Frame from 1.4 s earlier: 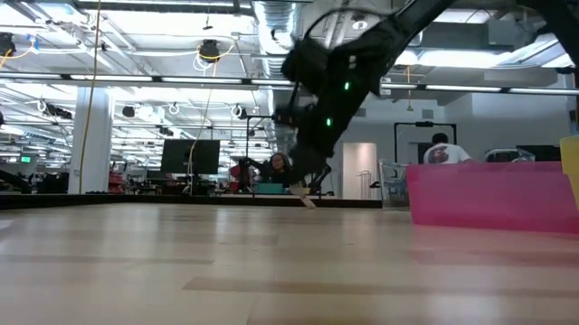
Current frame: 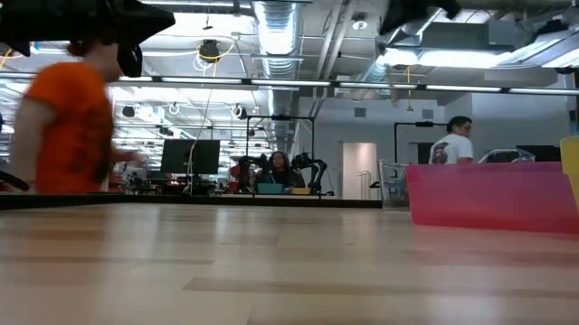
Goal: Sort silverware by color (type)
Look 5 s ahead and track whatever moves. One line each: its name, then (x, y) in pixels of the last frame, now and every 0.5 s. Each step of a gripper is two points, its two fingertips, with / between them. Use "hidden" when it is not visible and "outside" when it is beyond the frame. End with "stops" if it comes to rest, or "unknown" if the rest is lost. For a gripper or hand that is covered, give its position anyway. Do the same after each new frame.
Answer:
beige plastic utensil: (394, 83) (440, 123) (450, 155) (445, 175) hidden hidden hidden hidden hidden hidden hidden
robot's left gripper: (176, 23)/(175, 22) (178, 31)/(177, 30) (178, 34)/(177, 33) (178, 41)/(177, 40) (178, 42)/(178, 41) (178, 44)/(178, 42) (178, 45)/(178, 44) (178, 52)/(178, 51) (159, 70)/(159, 69) (158, 81)/(158, 80) (150, 73)/(150, 72)
robot's right gripper: (377, 32)/(377, 32) (414, 90)/(414, 90) (428, 125)/(428, 125) (427, 151)/(427, 151) (427, 173)/(430, 173) (418, 175)/(427, 175) (394, 83)/(406, 91) outside (469, 24)/(465, 45) (451, 78)/(446, 94) (453, 81)/(447, 96)

